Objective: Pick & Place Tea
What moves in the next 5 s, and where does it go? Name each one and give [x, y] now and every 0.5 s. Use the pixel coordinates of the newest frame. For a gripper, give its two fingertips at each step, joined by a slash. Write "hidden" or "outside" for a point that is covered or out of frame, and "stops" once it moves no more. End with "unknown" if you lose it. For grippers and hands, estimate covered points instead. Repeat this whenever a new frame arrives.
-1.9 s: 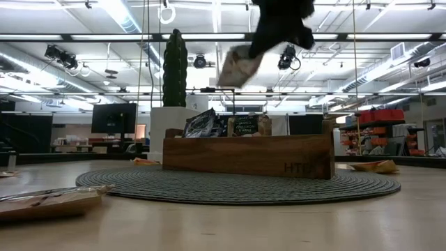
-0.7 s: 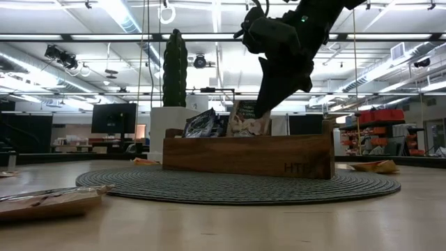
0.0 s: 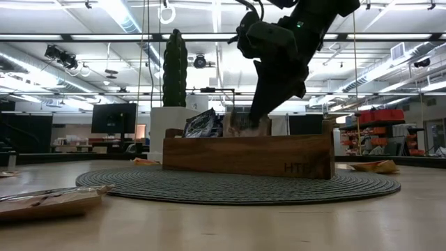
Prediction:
robot's left gripper: outside outside outside [74, 92]/[36, 51] [98, 153]/[83, 137] [109, 148]/[93, 130] [85, 195]/[54, 194] [75, 205]/[58, 208] [66, 106]/[66, 106] outside outside
robot's right gripper: [253, 119]/[254, 120] [248, 89]/[257, 95] [264, 24]/[271, 34] [283, 7]/[288, 19] outside/[299, 6] [302, 18]/[308, 32] [299, 14]/[305, 29] [297, 11]/[303, 26] [297, 11]/[303, 26] outside outside

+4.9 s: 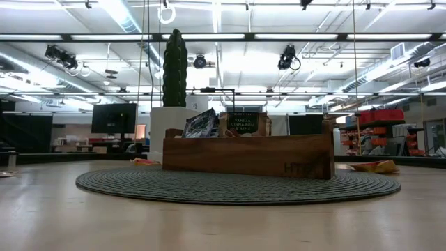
beige vanilla cinnamon tea packet: hidden hidden hidden hidden hidden hidden hidden [233, 70] [246, 111] [254, 111] [251, 123]
robot's right gripper: outside outside outside outside outside outside outside [254, 62]/[254, 62] [265, 106]/[265, 106] [272, 106]/[272, 106] [271, 117]/[271, 117]

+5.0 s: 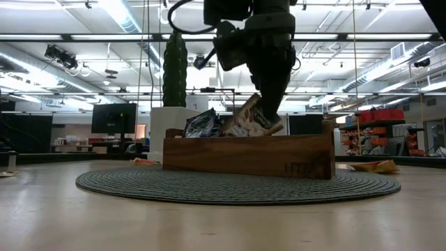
beige vanilla cinnamon tea packet: [251, 123] [243, 138] [242, 141] stops
yellow mango tea packet: [375, 167] [375, 167] [375, 167] [375, 167] [375, 167] [376, 167] [372, 162] [358, 152] [349, 144] [287, 41] [260, 11]
robot's left gripper: outside outside outside [162, 2]/outside [162, 2]/outside [162, 1]/outside [165, 2]/outside [166, 2]/outside [166, 2]/outside outside [201, 2]/outside
robot's right gripper: [271, 117]/[271, 117] [266, 114]/[267, 117] [249, 81]/[253, 85] [317, 75]/[321, 75] [389, 134]/[403, 136] [372, 168]/[396, 170] [376, 177]/[389, 177] [363, 159]/[363, 159] [351, 149]/[351, 149] [284, 44]/[284, 44] [259, 5]/[259, 5]

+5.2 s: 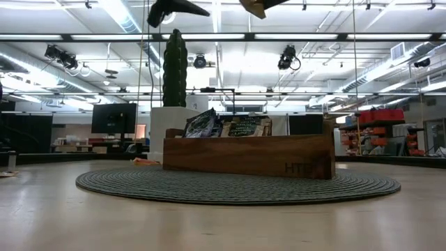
yellow mango tea packet: [253, 6] [249, 8] [247, 8] [248, 8] [253, 6] hidden hidden hidden [268, 16] [293, 99] [295, 112]
robot's left gripper: [210, 14]/outside [230, 20]/outside [233, 20]/outside [237, 10]/[238, 9] outside outside outside outside [215, 1]/outside [208, 3]/outside [208, 4]/outside
robot's right gripper: [256, 10]/[256, 10] [253, 12]/[253, 12] [252, 12]/[252, 12] [251, 12]/[251, 12] outside outside outside outside outside [294, 89]/[294, 89] [294, 110]/[294, 110]

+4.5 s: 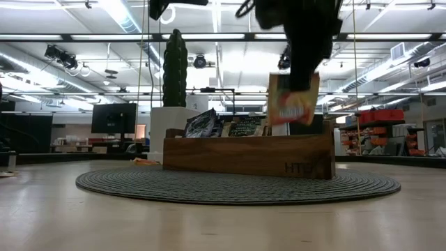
yellow mango tea packet: [293, 99] [295, 112] [297, 125] [299, 136] stops
robot's left gripper: [208, 3]/outside [208, 4]/outside [208, 4]/outside [207, 5]/outside [193, 17]/[195, 11] [75, 49]/[67, 37] [7, 124]/outside outside outside [6, 158]/outside outside
robot's right gripper: [294, 89]/[294, 89] [294, 110]/[294, 110] [300, 125]/[300, 125] [297, 124]/[300, 124] [297, 86]/[304, 90] [298, 50]/[309, 59] [301, 69]/[315, 82] [301, 57]/[315, 76] stops

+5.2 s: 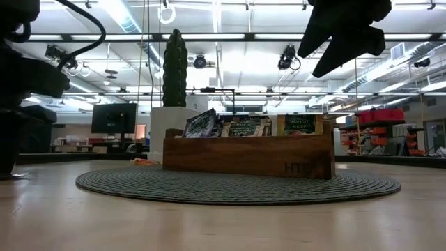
yellow mango tea packet: [6, 176] [10, 174] [36, 150] [95, 95] [153, 40] [174, 25] [184, 21] [191, 18] [232, 27] [264, 51] [285, 84]
robot's left gripper: outside outside outside [94, 48]/[93, 48] [144, 21]/[144, 21] [169, 16]/[169, 16] [179, 11]/[179, 11] [179, 11]/[179, 11] [177, 13]/[176, 10] [178, 13]/[176, 10] [179, 12]/[178, 7]
robot's right gripper: [300, 58]/[315, 76] [299, 59]/[314, 77] [298, 57]/[312, 76] [244, 12]/[258, 43] outside/[219, 6] outside/[201, 10] outside/[196, 15] [191, 2]/[191, 3] [227, 8]/[227, 8] [255, 31]/[255, 31] [287, 61]/[287, 61]

